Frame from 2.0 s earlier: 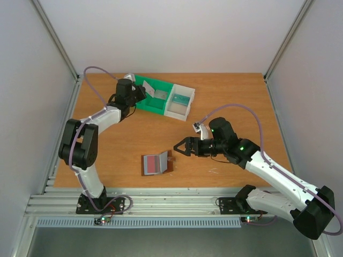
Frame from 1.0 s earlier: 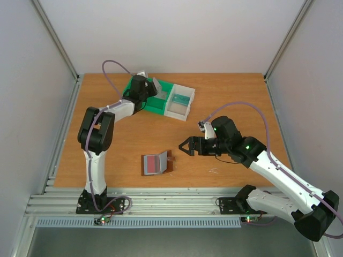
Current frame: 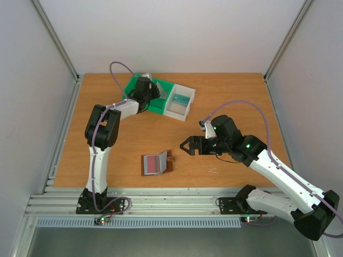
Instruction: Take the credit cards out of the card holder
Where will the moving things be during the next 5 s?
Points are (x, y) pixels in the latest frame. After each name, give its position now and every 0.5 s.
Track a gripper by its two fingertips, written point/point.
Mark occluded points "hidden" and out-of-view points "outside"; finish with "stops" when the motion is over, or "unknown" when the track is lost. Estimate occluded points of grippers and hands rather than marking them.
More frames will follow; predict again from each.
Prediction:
robot's left gripper: (158, 89)/(158, 89) (158, 89)/(159, 88) (158, 88)/(160, 88) (157, 88)/(162, 87) (155, 88)/(164, 86) (154, 81)/(165, 79) (143, 93)/(155, 91) (137, 139)/(145, 138) (139, 155)/(145, 153) (145, 158)/(148, 157) (149, 158)/(151, 157)
robot's right gripper: (181, 150)/(194, 141) (181, 150)/(194, 141) (181, 150)/(195, 141) (181, 149)/(195, 140) (182, 150)/(196, 141) (184, 149)/(197, 141) (182, 153)/(194, 147) (171, 159)/(175, 157) (154, 159)/(158, 158) (159, 162)/(163, 160) (164, 164)/(168, 163)

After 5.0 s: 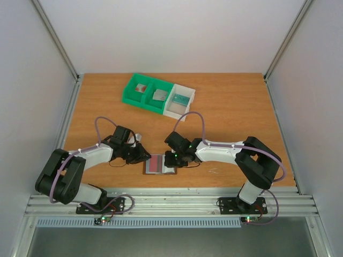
robot's left gripper: (149, 158)/(151, 157) (147, 158)/(150, 157) (146, 160)/(150, 159) (147, 157)/(152, 155) (151, 158)/(156, 155) (152, 158)/(157, 155) (153, 158)/(157, 154) stops
robot's right gripper: (164, 164)/(167, 163) (159, 163)/(162, 162) (161, 163)/(161, 163) (161, 163)/(161, 163) (160, 163)/(160, 163) (160, 163)/(161, 163) (160, 163)/(161, 163) (163, 164)/(164, 163) stops

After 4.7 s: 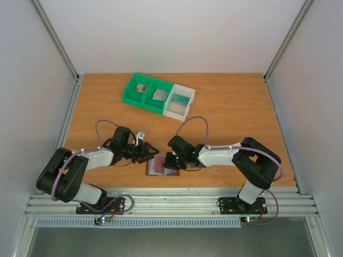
red and white card: (160, 164) (160, 165) (161, 165) (163, 165) (170, 164) stops
robot's left gripper: (155, 156)/(159, 152) (156, 158)/(160, 154) (158, 159)/(163, 155) (162, 160)/(166, 157) (166, 157)/(171, 154) (162, 160)/(168, 158) (162, 161)/(167, 158) (162, 161)/(167, 159) (164, 160)/(167, 158) (164, 160)/(164, 160) (163, 159)/(163, 159)
robot's right gripper: (164, 164)/(164, 164) (164, 164)/(164, 164) (164, 163)/(165, 163) (171, 160)/(173, 159) (177, 156)/(179, 155) (174, 158)/(176, 157) (171, 161)/(173, 160) (174, 164)/(175, 163) stops

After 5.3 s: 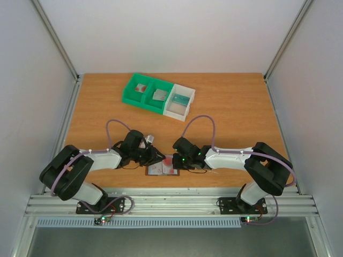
red and white card: (169, 165) (169, 165) (168, 164) (165, 163) (160, 161) (161, 163) (163, 166) (164, 169) (164, 169) (163, 164) (160, 145)
robot's left gripper: (163, 159)/(165, 158) (164, 159)/(164, 159) (164, 158)/(165, 157) (162, 158)/(162, 158) (157, 156)/(157, 156) (158, 152)/(158, 152) (162, 158)/(162, 158) (162, 162)/(162, 162) (163, 161)/(163, 161) (158, 148)/(162, 151) (143, 138)/(151, 137)
robot's right gripper: (173, 163)/(174, 163) (173, 163)/(173, 163) (172, 163)/(172, 163) (172, 162)/(172, 162) (176, 162)/(177, 161) (176, 152)/(178, 150) (173, 157)/(176, 152) (170, 160)/(172, 154) (167, 161)/(167, 159) (167, 156)/(167, 156) (164, 133)/(164, 133)

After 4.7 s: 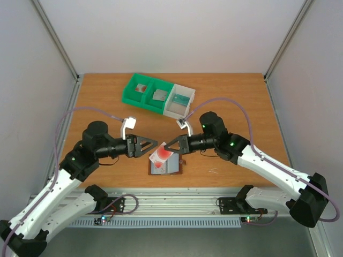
red and white card: (161, 155) (160, 139) (159, 126) (160, 126) (160, 126) (159, 126) (156, 122) (146, 111) (137, 99) (134, 89) (135, 84)
robot's left gripper: (152, 141)/(158, 144) (141, 139)/(148, 137) (145, 136)/(148, 131) (151, 134)/(153, 128) (153, 131)/(153, 131) (152, 130)/(152, 130) (147, 125)/(147, 125) (140, 114)/(140, 114) (130, 98)/(130, 98) (127, 85)/(127, 85) (130, 82)/(130, 82)
robot's right gripper: (165, 147)/(165, 147) (164, 126)/(164, 126) (166, 123)/(166, 123) (166, 122)/(166, 122) (167, 122)/(167, 122) (170, 128)/(175, 128) (177, 140)/(190, 135) (186, 147)/(200, 140) (188, 148)/(202, 140) (185, 146)/(200, 139) (183, 141)/(199, 133)

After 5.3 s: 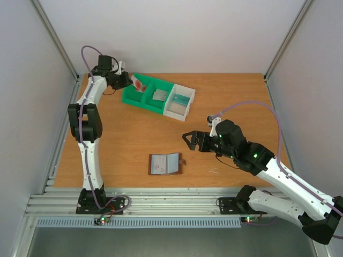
robot's left gripper: (133, 82)/(133, 82) (137, 81)/(137, 81) (140, 83)/(140, 83) (140, 83)/(140, 83) (140, 82)/(141, 81) (141, 79)/(144, 78) (140, 76)/(145, 75) (138, 76)/(145, 75) (130, 79)/(139, 76) (132, 113)/(140, 110) (137, 137)/(145, 135)
robot's right gripper: (182, 140)/(199, 132) (181, 139)/(198, 131) (181, 137)/(199, 130) (182, 136)/(200, 129) (182, 137)/(200, 130) (183, 134)/(201, 127) (182, 133)/(201, 126) (182, 134)/(200, 127) (181, 141)/(199, 134) (176, 146)/(187, 142) (169, 151)/(175, 148)

